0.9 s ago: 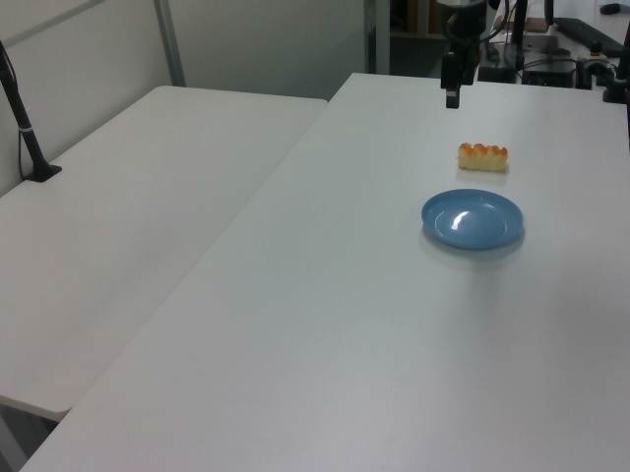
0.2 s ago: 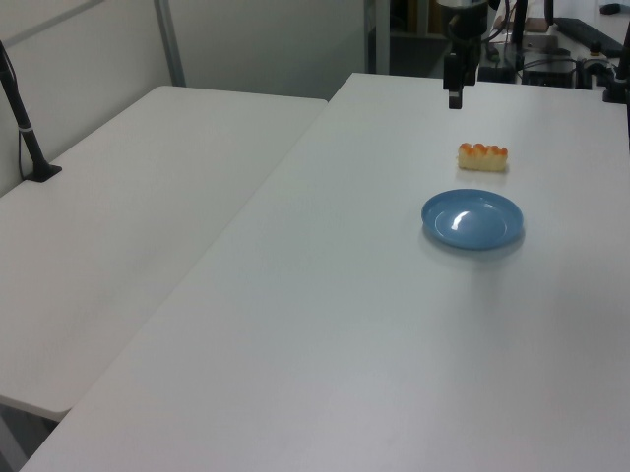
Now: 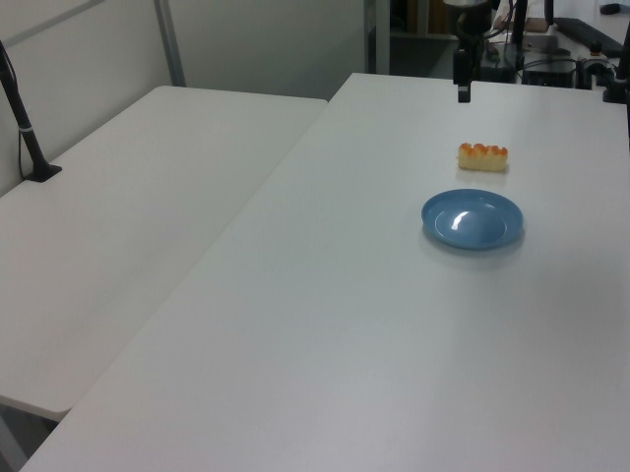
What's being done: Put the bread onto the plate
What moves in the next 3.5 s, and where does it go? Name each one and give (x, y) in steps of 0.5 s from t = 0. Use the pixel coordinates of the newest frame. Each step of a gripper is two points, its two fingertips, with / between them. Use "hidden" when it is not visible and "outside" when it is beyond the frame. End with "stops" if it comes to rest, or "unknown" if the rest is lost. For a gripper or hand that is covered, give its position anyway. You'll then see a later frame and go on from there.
golden bread: (482, 157) (482, 157) (482, 157) (474, 152) (466, 193) (469, 210) stops
gripper: (474, 83)/(464, 103) (486, 132)/(480, 151) (477, 158)/(475, 167) (471, 151)/(470, 158) (460, 198)/(458, 206) (463, 207)/(459, 224) (461, 164)/(454, 190) (458, 104)/(449, 127)

